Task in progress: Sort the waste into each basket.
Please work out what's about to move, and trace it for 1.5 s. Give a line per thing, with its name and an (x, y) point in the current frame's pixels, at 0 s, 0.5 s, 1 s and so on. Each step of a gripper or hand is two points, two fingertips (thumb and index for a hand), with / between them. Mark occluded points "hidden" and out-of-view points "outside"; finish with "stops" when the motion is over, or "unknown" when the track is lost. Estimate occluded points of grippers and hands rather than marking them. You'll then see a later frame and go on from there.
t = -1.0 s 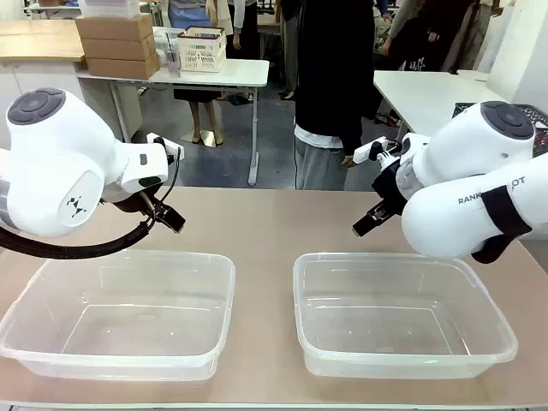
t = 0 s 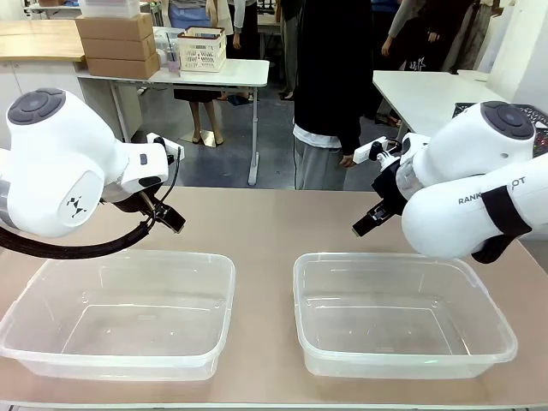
human hand: (339, 164)/(346, 167) (337, 163)/(344, 166) (375, 158)/(386, 162) outside
robot's left gripper: (178, 229)/(149, 210) (185, 224)/(156, 205) (133, 175)/(99, 157) (122, 172)/(89, 156)
robot's right gripper: (383, 213)/(356, 232) (382, 207)/(355, 226) (417, 159)/(385, 184) (427, 155)/(396, 176)

